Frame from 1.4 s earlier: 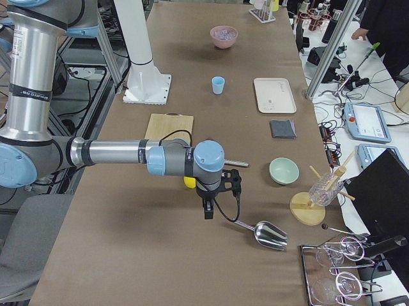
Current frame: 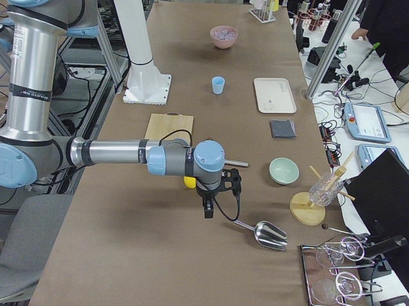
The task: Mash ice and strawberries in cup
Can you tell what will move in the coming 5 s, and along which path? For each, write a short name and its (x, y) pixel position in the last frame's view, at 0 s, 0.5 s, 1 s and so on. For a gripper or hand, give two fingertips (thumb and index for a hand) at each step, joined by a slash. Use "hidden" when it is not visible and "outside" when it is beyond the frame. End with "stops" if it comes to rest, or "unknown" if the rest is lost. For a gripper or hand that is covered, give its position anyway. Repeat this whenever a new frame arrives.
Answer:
robot's left gripper: outside outside outside outside outside (225, 3)/(227, 7) (223, 16)/(228, 20) (218, 29)/(223, 34) (215, 34)/(220, 39) (214, 37)/(219, 41) (215, 38)/(218, 42)
robot's right gripper: (206, 191)/(208, 214) (206, 191)/(208, 213) (206, 190)/(208, 212) (205, 189)/(207, 211) (204, 189)/(206, 211) (204, 187)/(206, 210) (204, 186)/(205, 208) (204, 183)/(206, 205) stops

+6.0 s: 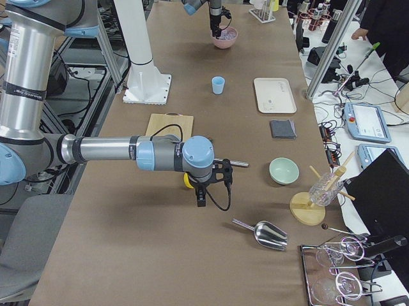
clear ice cube: (218, 36) (218, 36) (217, 36) (219, 34) (221, 32) (223, 30) (222, 42) (220, 58) (219, 71) hidden hidden
person's hand: (364, 40)/(352, 38) (364, 40)/(352, 38) (364, 40)/(352, 38) (363, 36)/(354, 36) (361, 31)/(357, 32) (359, 26)/(360, 29) outside outside outside outside outside
robot's left gripper: (213, 39)/(216, 43) (213, 40)/(216, 44) (213, 40)/(215, 43) (213, 40)/(214, 42) (214, 37)/(215, 39) (220, 32)/(222, 33) (225, 40)/(226, 41) (222, 58)/(223, 60) (219, 71)/(220, 73) (217, 75)/(218, 78) (222, 68)/(224, 74)

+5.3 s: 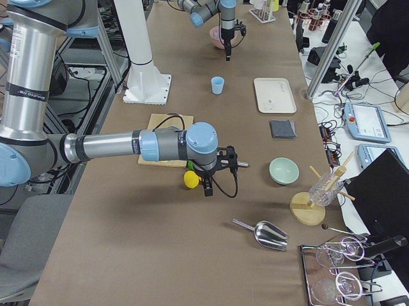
robot's left gripper: (227, 52)/(228, 58) (231, 32)/(227, 40) (229, 26)/(222, 33) (227, 25)/(219, 31) (223, 28)/(216, 33) (220, 32)/(214, 36) (217, 33)/(213, 36) (216, 34)/(212, 37) stops
robot's right gripper: (206, 168)/(210, 190) (212, 159)/(217, 180) (217, 151)/(224, 170) (219, 151)/(227, 170) (218, 152)/(226, 171) (218, 152)/(226, 171) (218, 152)/(226, 171) (219, 151)/(226, 170) (218, 149)/(225, 168) stops

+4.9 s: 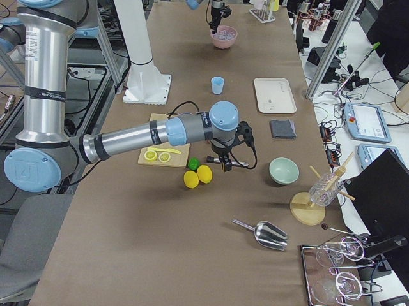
clear ice cube: (215, 33) (217, 43) (218, 53) (217, 68) (214, 78) hidden hidden hidden hidden hidden hidden
robot's left gripper: (215, 35)/(213, 36) (219, 34)/(218, 35) (224, 50)/(222, 51) (216, 73)/(215, 74) (215, 79)/(214, 81) (216, 79)/(215, 81) (221, 70)/(217, 76) (231, 50)/(225, 56) (234, 34)/(229, 40) (232, 28)/(228, 35) (231, 29)/(225, 36)

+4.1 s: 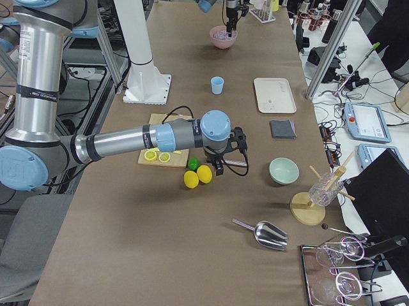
clear ice cube: (222, 38) (222, 38) (222, 38) (222, 38) (222, 38) (222, 38) (222, 38) (221, 38) (223, 34) (220, 44) (215, 56)
robot's left gripper: (234, 33)/(229, 39) (231, 27)/(228, 35) (231, 29)/(224, 36) (233, 31)/(222, 36) (230, 38)/(219, 41) (226, 41)/(216, 43) (224, 42)/(218, 44) (222, 41)/(219, 42) (225, 36)/(222, 36) (227, 40)/(224, 41) (217, 57)/(214, 58)

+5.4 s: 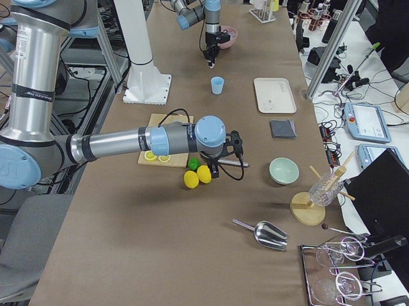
robot's left gripper: (212, 69)/(210, 70) (213, 77)/(211, 78) (215, 79)/(213, 80) (220, 76)/(213, 80) (222, 67)/(214, 73) (223, 51)/(219, 57) (227, 38)/(225, 43) (238, 27)/(235, 32) (242, 21)/(239, 25) stops
robot's right gripper: (209, 151)/(213, 172) (208, 151)/(213, 172) (208, 151)/(213, 172) (209, 150)/(213, 172) (211, 151)/(215, 172) (220, 147)/(223, 166) (225, 130)/(227, 146) (221, 124)/(223, 138) (216, 129)/(218, 143) (212, 133)/(213, 145) (209, 136)/(210, 145)

